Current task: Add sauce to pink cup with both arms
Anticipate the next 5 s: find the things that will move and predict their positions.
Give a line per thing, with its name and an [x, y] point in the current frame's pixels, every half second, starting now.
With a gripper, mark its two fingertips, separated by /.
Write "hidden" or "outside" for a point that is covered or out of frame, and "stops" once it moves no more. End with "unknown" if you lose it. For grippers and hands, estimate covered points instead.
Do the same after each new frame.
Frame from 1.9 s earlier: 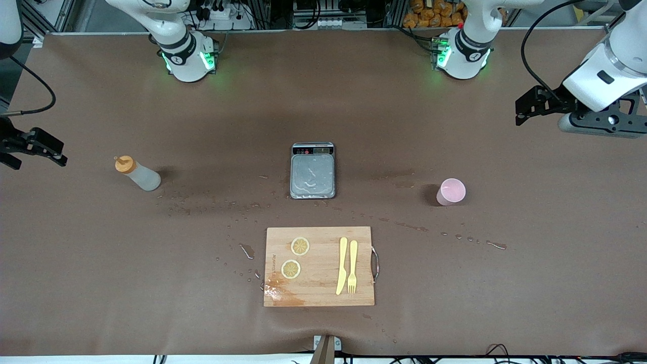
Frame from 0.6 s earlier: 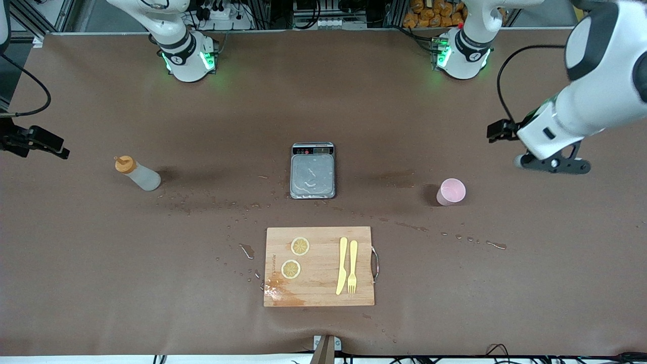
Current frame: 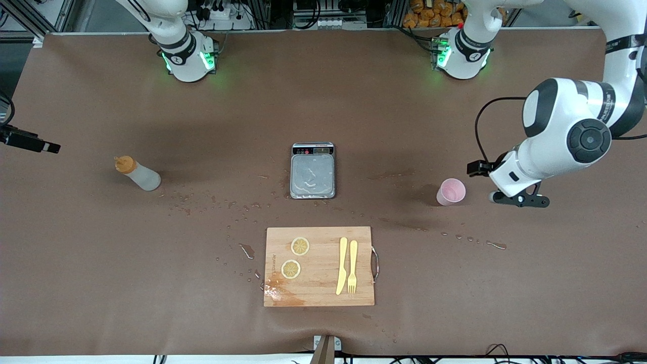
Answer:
pink cup: [451, 191] [451, 191] [451, 191] [451, 191] [452, 189] [455, 194] [427, 188] [394, 180] [360, 174] [327, 169] hidden
robot's left gripper: [472, 173]/[504, 176] [464, 181]/[493, 184] [457, 185]/[484, 188] [453, 185]/[477, 189] [459, 188]/[464, 189] [465, 196]/[466, 196] [455, 191]/[457, 191] [408, 181]/[410, 181] [365, 171]/[367, 171] [337, 165]/[338, 164] [313, 160]/[315, 160]
robot's right gripper: [37, 139]/[59, 149] [54, 139]/[61, 162] [74, 140]/[76, 166] [95, 144]/[94, 170] [112, 154]/[110, 179] [123, 159]/[122, 184] [133, 163]/[133, 187] [140, 164]/[140, 189] [147, 167]/[148, 185] [147, 170]/[148, 183] [139, 175]/[141, 189]

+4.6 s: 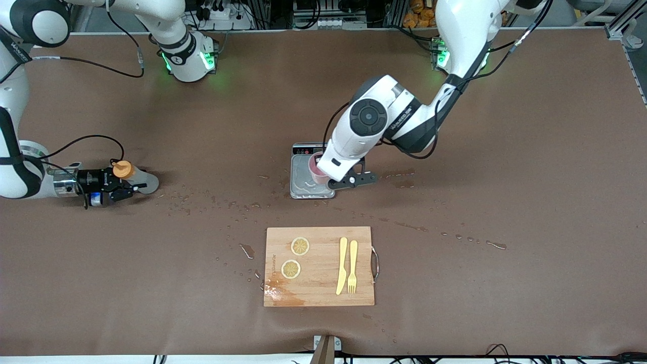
sauce bottle with orange cap: [136, 177] [132, 178] [127, 180] [136, 179] [153, 178] [192, 174] [224, 168] [253, 164] [271, 161] stops
robot's left gripper: [332, 166]/[333, 165] [311, 158]/[313, 158] [319, 165]/[320, 164] [312, 172]/[330, 170] [319, 175]/[349, 170] [385, 192]/[417, 185] [456, 189]/[492, 184] [513, 150]/[553, 151] [536, 133]/[578, 137] [536, 129]/[578, 133] [532, 123]/[574, 128]
robot's right gripper: [146, 172]/[146, 184] [137, 175]/[139, 189] [134, 173]/[136, 188] [137, 172]/[140, 187] [156, 170]/[158, 186] [189, 166]/[189, 182] [219, 158]/[217, 174] [236, 155]/[233, 170] [247, 151]/[243, 166] [256, 150]/[253, 164] [255, 152]/[253, 164]

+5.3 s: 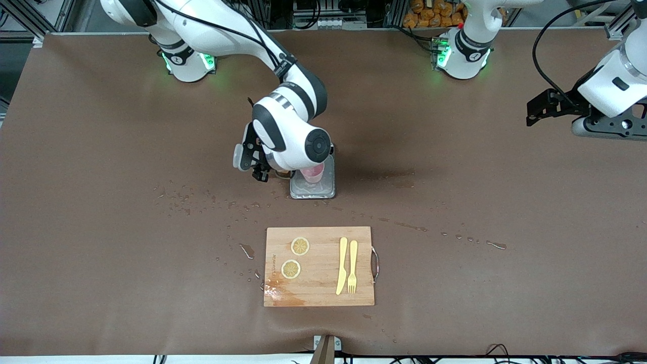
sauce bottle with orange cap: [275, 159] [249, 159] [224, 160] [183, 159] [139, 160] [137, 165] [146, 170] stops
robot's right gripper: [254, 153]/[252, 165] [240, 158]/[238, 171] [219, 154]/[218, 168] [187, 156]/[188, 169] [142, 154]/[144, 166] [143, 161]/[144, 172] [157, 166]/[158, 175] [151, 163]/[152, 185] [118, 166]/[121, 191] [92, 168]/[102, 191] [94, 169]/[115, 189]

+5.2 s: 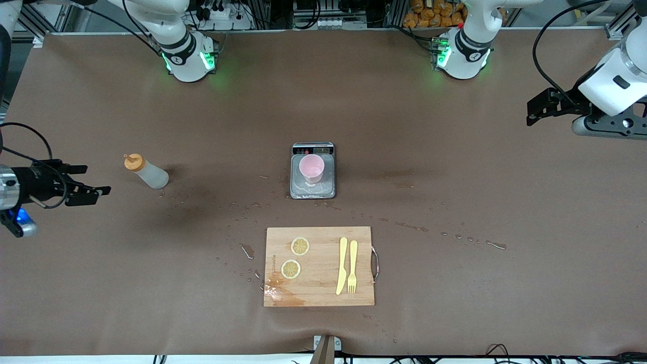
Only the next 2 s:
robot's right gripper: [88, 169]/[109, 189] [58, 170]/[93, 176] [42, 162]/[84, 159] [31, 168]/[75, 166] [24, 167]/[69, 166]

